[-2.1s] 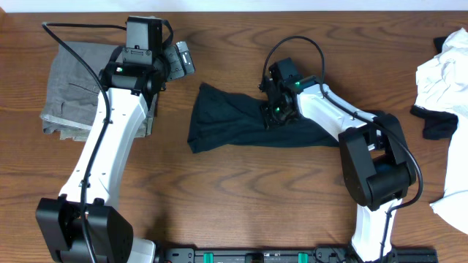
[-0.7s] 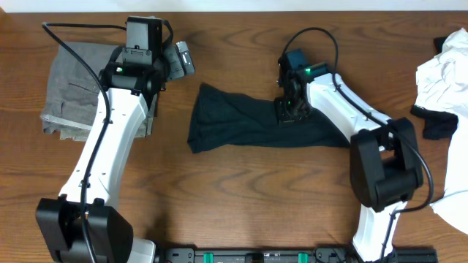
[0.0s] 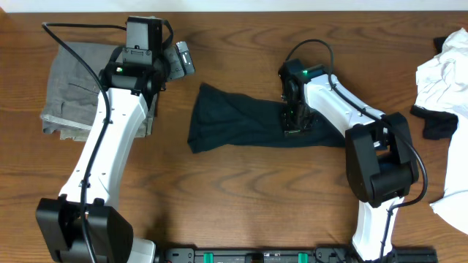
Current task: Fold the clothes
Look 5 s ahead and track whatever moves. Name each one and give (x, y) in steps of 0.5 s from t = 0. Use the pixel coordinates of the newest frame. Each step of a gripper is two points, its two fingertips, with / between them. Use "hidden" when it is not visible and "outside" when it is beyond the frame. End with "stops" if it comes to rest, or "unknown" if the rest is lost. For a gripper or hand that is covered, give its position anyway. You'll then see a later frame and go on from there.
robot's right gripper: (297, 136)/(297, 136) (309, 116)/(309, 116) (317, 127)/(317, 127) (321, 140)/(321, 140) (294, 121)/(300, 119) (280, 116)/(280, 116) (264, 129)/(271, 116) (261, 138)/(267, 129) (258, 143)/(263, 136) (258, 139)/(262, 133) (255, 125)/(260, 117)

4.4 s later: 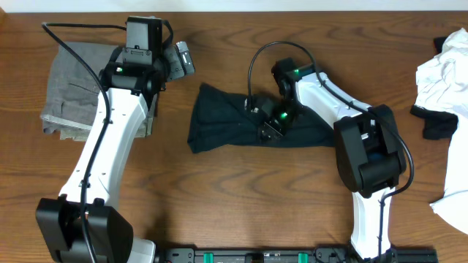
robot's right gripper: (259, 142)/(263, 136) (256, 127)/(260, 119) (251, 126)/(255, 118) (251, 130)/(252, 127) (244, 140)/(248, 135) (241, 142)/(246, 135) (253, 132)/(259, 125) (268, 131)/(274, 125) (273, 144)/(277, 140) (270, 149)/(278, 143) (280, 133)/(293, 123)

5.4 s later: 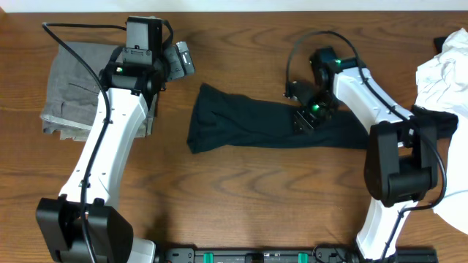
robot's right gripper: (296, 132)/(308, 123) (302, 146)/(311, 140) (301, 149)/(311, 143) (302, 138)/(313, 132) (318, 125)/(332, 118) (322, 131)/(337, 125) (323, 147)/(337, 143) (326, 144)/(338, 143) (347, 117)/(368, 117) (380, 124)/(398, 128) (370, 131)/(387, 134)

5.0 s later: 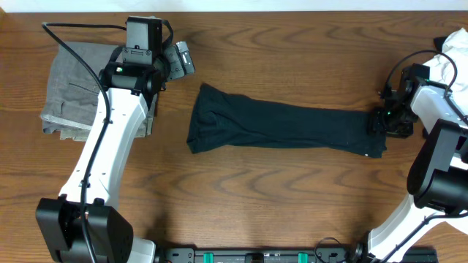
dark teal garment: (279, 125) (296, 125) (310, 124) (306, 120) (289, 120) (283, 121) stops
robot's right gripper: (370, 131)/(387, 134) (379, 127)/(379, 127) (410, 130)/(410, 130) (384, 95)/(384, 95) (332, 90)/(332, 90) (312, 103)/(312, 103) (293, 104)/(306, 105) (302, 107)/(309, 109) (337, 107)/(350, 111) (338, 114)/(352, 118) (339, 116)/(350, 118)

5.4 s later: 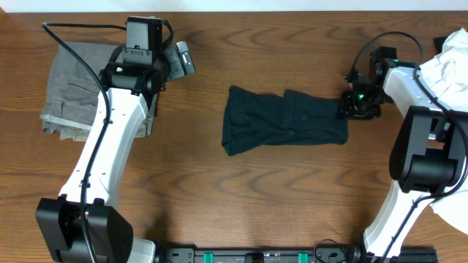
dark teal garment: (282, 121) (296, 117) (311, 113) (313, 109) (301, 113) stops
robot's right gripper: (339, 117)/(348, 118) (347, 120)/(347, 120) (383, 98)/(383, 98) (347, 80)/(347, 80) (303, 85)/(305, 85) (280, 98)/(284, 97) (283, 102)/(291, 100) (282, 116)/(292, 112) (281, 118)/(291, 114) (280, 122)/(291, 118) (287, 118)/(287, 118)

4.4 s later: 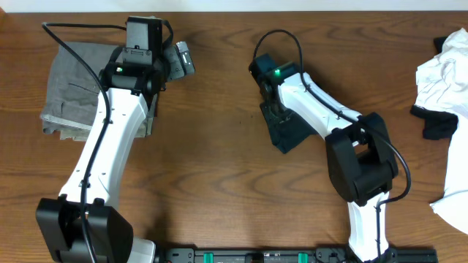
robot's right gripper: (279, 121)/(290, 117) (286, 119)/(289, 118) (285, 112)/(285, 112) (276, 106)/(276, 106) (264, 111)/(273, 108) (294, 100)/(294, 100) (299, 123)/(299, 123) (294, 111)/(294, 111) (269, 88)/(270, 88) (259, 89)/(260, 89) (304, 81)/(305, 81)

